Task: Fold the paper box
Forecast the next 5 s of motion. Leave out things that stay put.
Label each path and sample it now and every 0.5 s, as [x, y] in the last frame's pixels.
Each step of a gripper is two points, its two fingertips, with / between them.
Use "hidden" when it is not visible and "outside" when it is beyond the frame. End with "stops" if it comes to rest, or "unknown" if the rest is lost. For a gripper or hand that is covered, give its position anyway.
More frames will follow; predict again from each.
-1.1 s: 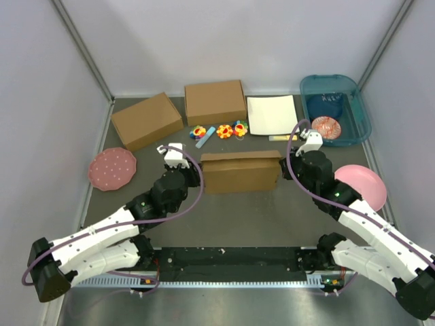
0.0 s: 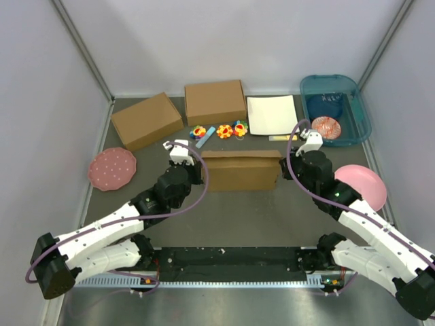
robot's left gripper: [200, 160]/[200, 160] [202, 163]/[202, 163] [202, 162]/[202, 162] [202, 162]/[202, 162] [202, 162]/[202, 162] [202, 162]/[202, 162] [203, 162]/[203, 162] [204, 161]/[204, 161] [200, 163]/[208, 162] [189, 166]/[201, 167] [205, 143]/[205, 143]
robot's right gripper: [280, 161]/[280, 161] [280, 161]/[280, 161] [281, 160]/[285, 160] [281, 158]/[284, 158] [282, 153]/[282, 153] [281, 154]/[281, 154] [281, 159]/[281, 159] [284, 154]/[288, 155] [277, 153]/[277, 153] stops

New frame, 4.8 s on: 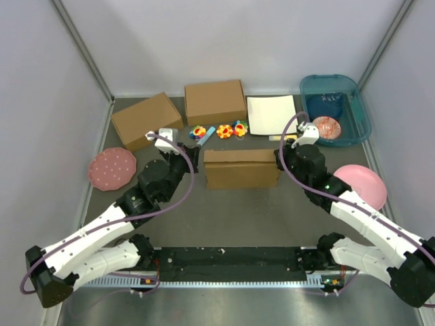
brown cardboard box: [242, 169] [242, 169] [242, 169] [242, 168] [243, 169] [243, 169] [243, 169] [243, 169] [243, 173] [244, 188] [244, 204]
robot's left gripper: [198, 145]/[199, 145] [212, 158]/[212, 158] [212, 158]/[212, 158] [208, 156]/[208, 156] [207, 156]/[207, 156] [208, 155]/[208, 155] [196, 155]/[208, 154] [187, 154]/[201, 151] [203, 160]/[205, 160] [185, 182]/[195, 184] [190, 201]/[204, 198]
robot's right gripper: [275, 151]/[276, 151] [276, 152]/[276, 152] [276, 156]/[276, 156] [279, 153]/[281, 153] [278, 157]/[278, 157] [282, 152]/[283, 152] [280, 159]/[289, 159] [279, 152]/[290, 154] [279, 161]/[283, 162] [279, 185]/[289, 186] [273, 196]/[287, 198]

